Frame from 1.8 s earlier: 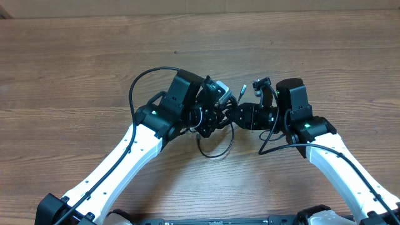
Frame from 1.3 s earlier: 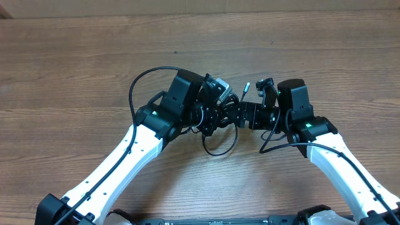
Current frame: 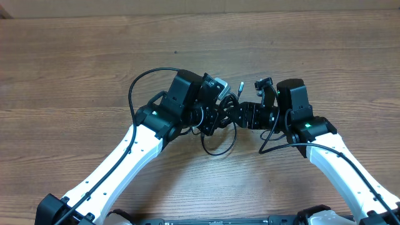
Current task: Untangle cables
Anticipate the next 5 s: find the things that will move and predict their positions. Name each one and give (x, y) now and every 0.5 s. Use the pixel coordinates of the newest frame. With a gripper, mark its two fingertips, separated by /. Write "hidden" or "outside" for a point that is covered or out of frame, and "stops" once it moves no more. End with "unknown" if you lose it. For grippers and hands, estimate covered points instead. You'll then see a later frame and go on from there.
tangled black cables: (224, 117) (221, 116) (219, 115) (225, 114) (225, 115) (226, 116) (226, 116) (220, 118) (215, 117) stops
robot's left gripper: (225, 115)/(225, 115) (223, 114)/(223, 114) (219, 110)/(219, 110) (228, 111)/(228, 111) (227, 114)/(227, 114) (227, 114)/(228, 115) (228, 114)/(228, 114) (227, 116)/(227, 116) (227, 115)/(227, 115) (231, 115)/(231, 115) (239, 122)/(239, 122)
robot's right gripper: (227, 113)/(239, 114) (229, 110)/(237, 110) (230, 102)/(236, 101) (231, 101)/(237, 100) (235, 98)/(242, 97) (243, 98)/(250, 99) (239, 101)/(246, 101) (236, 105)/(241, 105) (235, 103)/(241, 103) (237, 102)/(242, 102) (237, 100)/(243, 101)

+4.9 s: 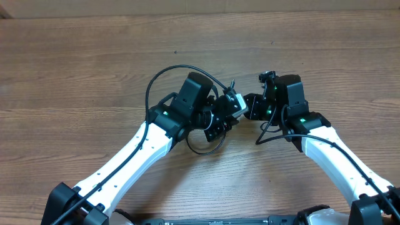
tangled black cables: (216, 116) (218, 117) (225, 116) (223, 119) (225, 120) (230, 119) (235, 118) (236, 118) (233, 116) (233, 115) (226, 119)
robot's left gripper: (238, 122)/(238, 122) (239, 122)/(239, 122) (223, 116)/(223, 116) (217, 118)/(217, 118) (222, 116)/(222, 116) (225, 111)/(225, 111) (233, 117)/(233, 117) (235, 116)/(236, 116) (227, 116)/(227, 116) (222, 114)/(222, 114) (212, 122)/(212, 122)
robot's right gripper: (237, 102)/(243, 102) (240, 101)/(240, 101) (250, 101)/(250, 101) (259, 92)/(259, 92) (258, 98)/(258, 100) (255, 95)/(261, 100) (248, 100)/(255, 104) (253, 105)/(253, 105) (246, 103)/(246, 103) (258, 100)/(258, 100) (270, 84)/(270, 84)

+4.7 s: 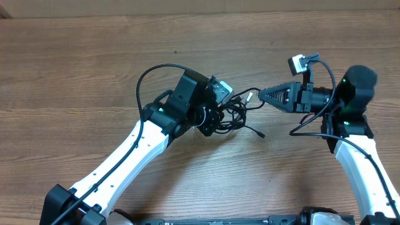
tangled black cables: (233, 115) (221, 122) (234, 112) (244, 118) (249, 113) (242, 101) (240, 100) (240, 105) (237, 110) (240, 115) (241, 117)
robot's left gripper: (220, 115)/(220, 115) (211, 121)/(211, 121) (227, 112)/(227, 112) (239, 116)/(239, 116) (246, 110)/(246, 111) (228, 100)/(228, 100) (242, 97)/(242, 97) (244, 110)/(244, 110) (235, 111)/(236, 111) (237, 114)/(237, 114) (231, 117)/(231, 117)
robot's right gripper: (260, 94)/(260, 94) (281, 78)/(280, 78) (281, 85)/(273, 91) (278, 93)/(271, 94) (269, 103)/(265, 95) (267, 108)/(265, 96) (250, 109)/(253, 99) (249, 101)/(260, 96) (250, 100)/(261, 95) (243, 112)/(250, 96) (242, 120)/(246, 99)

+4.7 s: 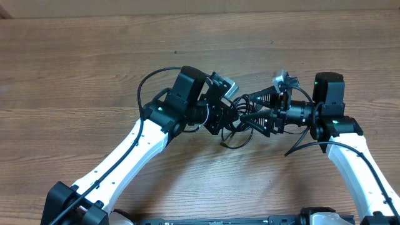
tangled black cables: (241, 116) (242, 118) (242, 119) (243, 121) (244, 122) (244, 123) (239, 118) (228, 110) (220, 111) (214, 117) (212, 117)
robot's left gripper: (238, 117)/(238, 117) (227, 114)/(227, 114) (236, 115)/(236, 115) (239, 117)/(239, 117) (241, 121)/(242, 121) (241, 122)/(241, 122) (234, 115)/(234, 115) (222, 106)/(222, 106) (209, 112)/(209, 112) (200, 116)/(200, 116) (201, 114)/(201, 115)
robot's right gripper: (242, 118)/(247, 98) (242, 122)/(245, 99) (241, 130)/(241, 102) (234, 136)/(231, 108) (234, 121)/(234, 114) (234, 116)/(234, 116) (234, 118)/(234, 118) (234, 124)/(234, 123) (235, 118)/(235, 118) (236, 109)/(236, 109) (239, 110)/(246, 103)

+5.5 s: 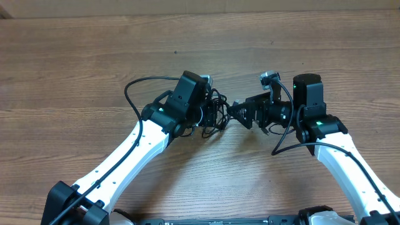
tangled black cables: (216, 115) (223, 115) (229, 117) (233, 122) (233, 125) (228, 125) (217, 124) (204, 128) (206, 103) (219, 81) (223, 82)
robot's left gripper: (214, 112)/(215, 112) (224, 111)/(224, 111) (231, 116)/(232, 116) (235, 124)/(235, 124) (218, 135)/(218, 135) (204, 138)/(204, 138) (185, 137)/(185, 137) (161, 136)/(161, 136) (180, 101)/(180, 101) (199, 82)/(200, 82) (206, 83)/(206, 83)
robot's right gripper: (229, 110)/(245, 101) (224, 108)/(241, 98) (228, 99)/(249, 92) (244, 94)/(269, 94) (278, 89)/(303, 97) (283, 91)/(306, 101) (284, 94)/(305, 104) (310, 96)/(329, 113) (288, 86)/(293, 94) (275, 78)/(277, 83) (239, 77)/(242, 85)

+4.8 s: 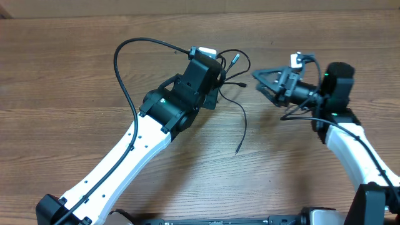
tangled black cables: (221, 81) (226, 83) (223, 86) (220, 88) (214, 96) (214, 97) (211, 99) (204, 136) stops
robot's left gripper: (203, 82)/(203, 82) (211, 86)/(211, 86) (216, 86)/(216, 86) (217, 90)/(217, 90) (190, 101)/(190, 101) (189, 100)/(189, 100) (179, 101)/(199, 106) (172, 99)/(205, 108) (167, 98)/(201, 102) (158, 98)/(192, 98) (132, 98)/(166, 93)
robot's right gripper: (253, 75)/(256, 85) (238, 78)/(241, 87) (242, 76)/(246, 86) (247, 84)/(247, 84) (282, 99)/(282, 99) (276, 89)/(290, 107) (266, 93)/(278, 103) (265, 95)/(278, 104) (262, 101)/(275, 109) (255, 101)/(278, 104) (223, 141)/(243, 120)

